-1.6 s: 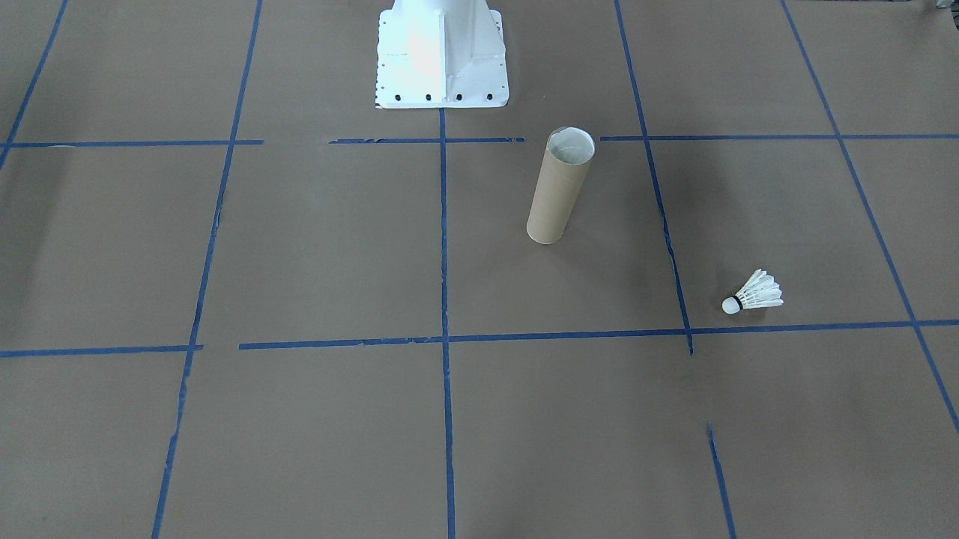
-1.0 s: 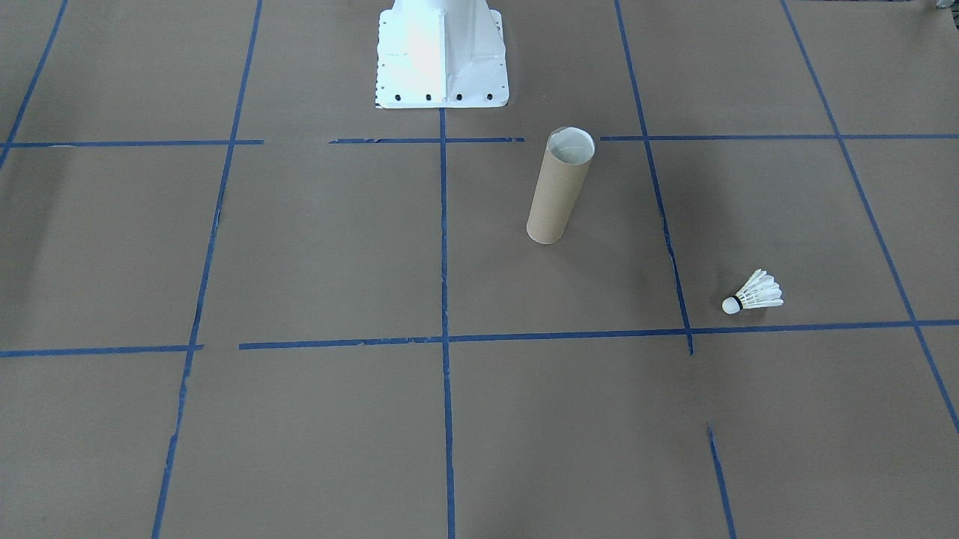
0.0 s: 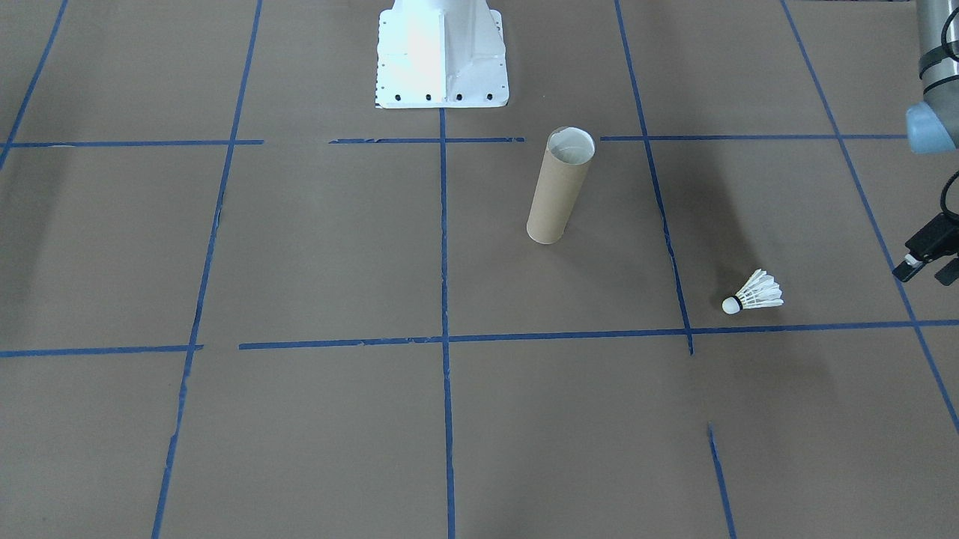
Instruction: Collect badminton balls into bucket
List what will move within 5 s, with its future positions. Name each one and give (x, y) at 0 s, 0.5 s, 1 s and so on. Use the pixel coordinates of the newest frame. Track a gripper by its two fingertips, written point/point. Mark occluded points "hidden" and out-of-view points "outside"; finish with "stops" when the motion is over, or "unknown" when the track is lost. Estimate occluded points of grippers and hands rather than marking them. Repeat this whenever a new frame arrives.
white feather shuttlecock: (755, 293) (755, 293) (755, 293) (755, 293) (754, 292) (749, 276) (745, 260) (758, 236) (778, 208) (732, 176) (686, 143)
black robot gripper: (899, 275)/(941, 280) (843, 280)/(879, 284) (788, 285)/(816, 288) (765, 285)/(784, 287) (757, 284)/(764, 284) (751, 269)/(758, 269) (745, 254)/(752, 254) (752, 229)/(759, 229) (764, 201)/(772, 201) (715, 171)/(723, 170) (667, 141)/(674, 139)

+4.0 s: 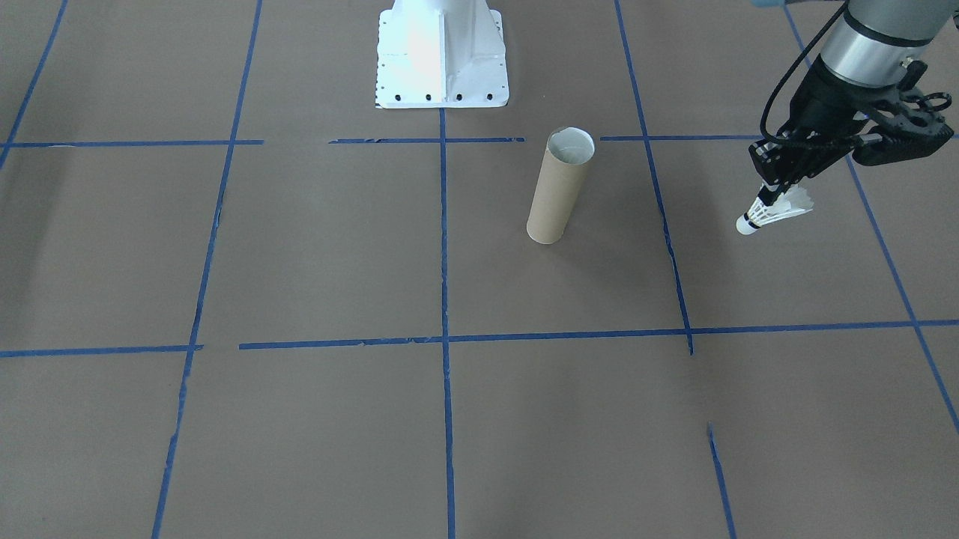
white feather shuttlecock: (778, 208) (732, 176) (686, 143) (642, 116) (605, 123) (592, 134) (579, 145) (571, 151) stops
black robot gripper: (764, 201)/(772, 201) (715, 171)/(723, 170) (667, 141)/(674, 139) (619, 116)/(627, 113) (580, 124)/(587, 121) (568, 132)/(576, 129) (555, 141)/(564, 138) (590, 163)/(614, 162) (687, 205)/(745, 207) (770, 241)/(857, 246) outside

